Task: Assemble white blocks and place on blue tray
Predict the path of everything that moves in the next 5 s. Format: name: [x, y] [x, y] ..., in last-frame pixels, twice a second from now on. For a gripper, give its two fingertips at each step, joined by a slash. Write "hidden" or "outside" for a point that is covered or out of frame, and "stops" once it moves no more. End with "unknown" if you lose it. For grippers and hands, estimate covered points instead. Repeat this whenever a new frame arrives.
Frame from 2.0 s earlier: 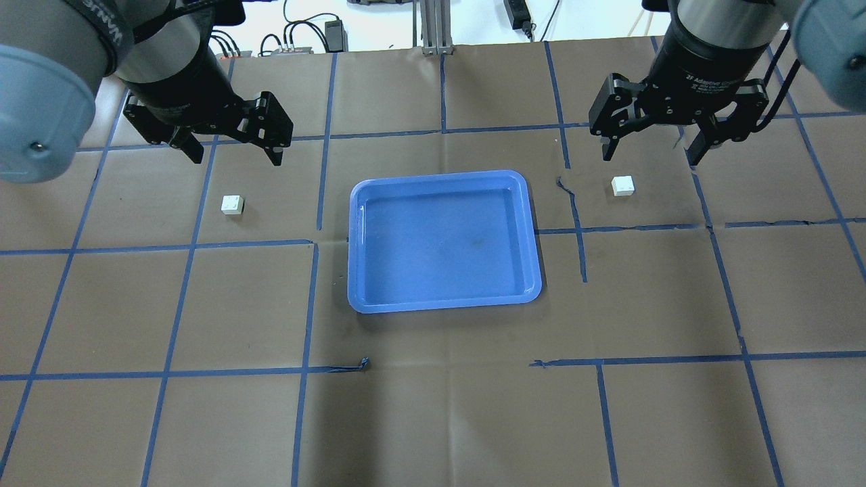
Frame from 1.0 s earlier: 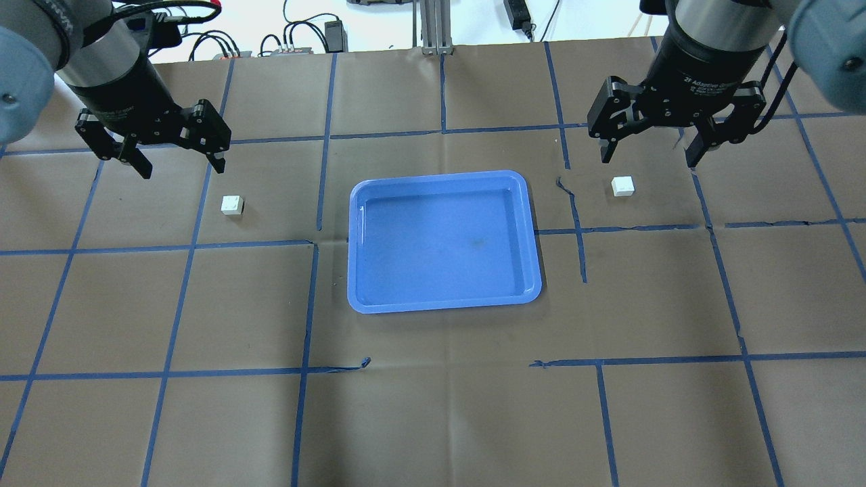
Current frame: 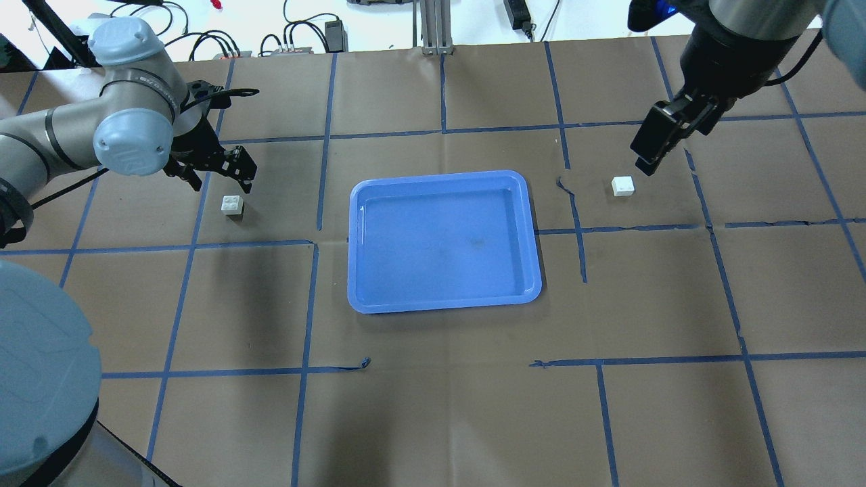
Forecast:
white block: [233, 206] [233, 205] [233, 205] [233, 198] hidden hidden [429, 234] [436, 245] stops
white block: [622, 187] [622, 187] [622, 187] [622, 187] [622, 187] [622, 187] [622, 187] [622, 187] [622, 187] [623, 184] [628, 169]
robot's left gripper: [199, 186]/[245, 187] [210, 199]/[251, 200] [218, 205]/[252, 207] [225, 200]/[241, 202] [272, 178]/[287, 185] [369, 186]/[375, 201] [424, 218]/[426, 234] [434, 237]/[435, 253] [432, 241]/[434, 257] [432, 230]/[436, 258] [420, 199]/[429, 245]
robot's right gripper: [643, 167]/[697, 133] [728, 167]/[731, 113] [722, 153]/[700, 102] [693, 155]/[675, 110] [672, 171]/[660, 130] [650, 195]/[640, 156] [645, 203]/[635, 164] [640, 203]/[631, 164] [635, 207]/[626, 170] [630, 198]/[625, 176] [634, 178]/[630, 163]

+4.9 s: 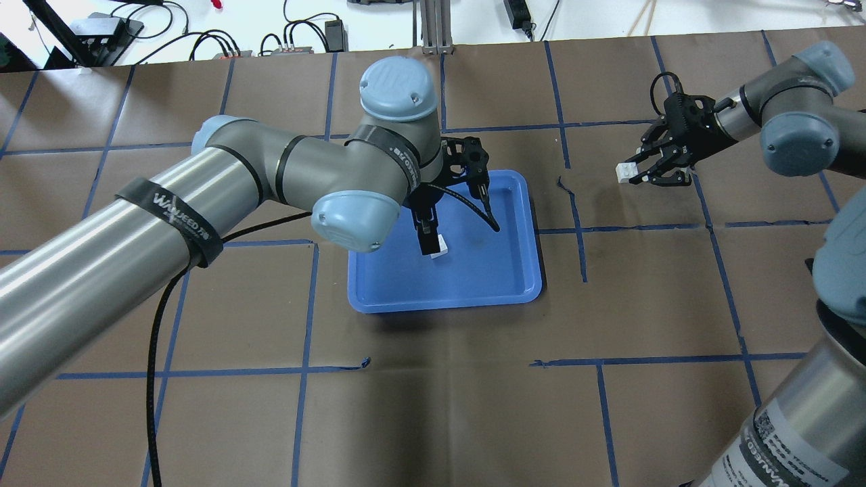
white block: [626, 172] [637, 152] [586, 175] [534, 200] [498, 219] [472, 234] [462, 242] [457, 243] stops
robot's left gripper: [424, 203]/[431, 247] [382, 181]/[401, 230] [310, 176]/[360, 213] [263, 167]/[327, 185] [252, 164]/[318, 180] stops
robot's right gripper: [632, 182]/[629, 167] [644, 159]/[640, 142] [613, 180]/[608, 163] [549, 210]/[545, 193] [496, 234]/[495, 216] [474, 245]/[473, 228] [464, 252]/[463, 235] [462, 253]/[461, 236] [461, 250]/[461, 233] [457, 251]/[457, 235] [455, 253]/[455, 237]

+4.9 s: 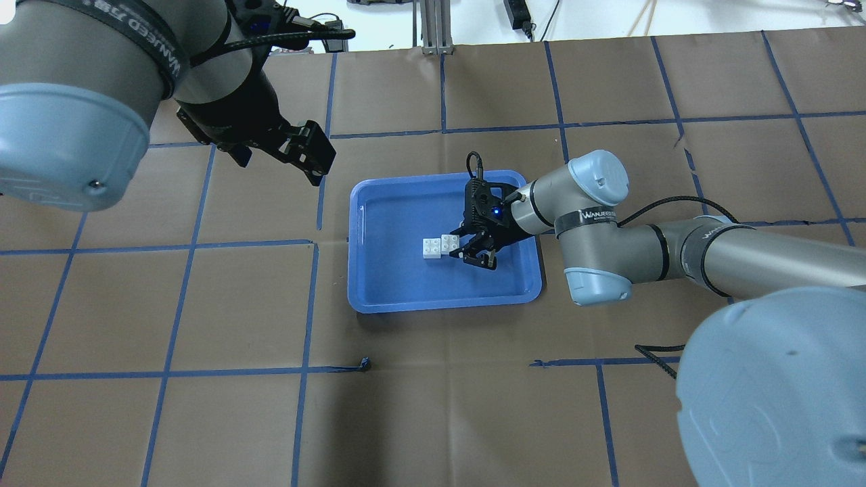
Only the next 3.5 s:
robot's left gripper: [251, 162]/[317, 178] [251, 162]/[316, 178] [251, 162]/[317, 178] [251, 161]/[317, 178] [250, 159]/[317, 175] [249, 157]/[317, 169] [248, 157]/[317, 168] [235, 154]/[306, 160]
robot's right gripper: [455, 253]/[455, 236] [455, 255]/[455, 238] [455, 256]/[455, 239] [454, 256]/[455, 239] [454, 258]/[454, 238] [455, 254]/[457, 224] [486, 225]/[497, 183] [540, 177]/[576, 143]

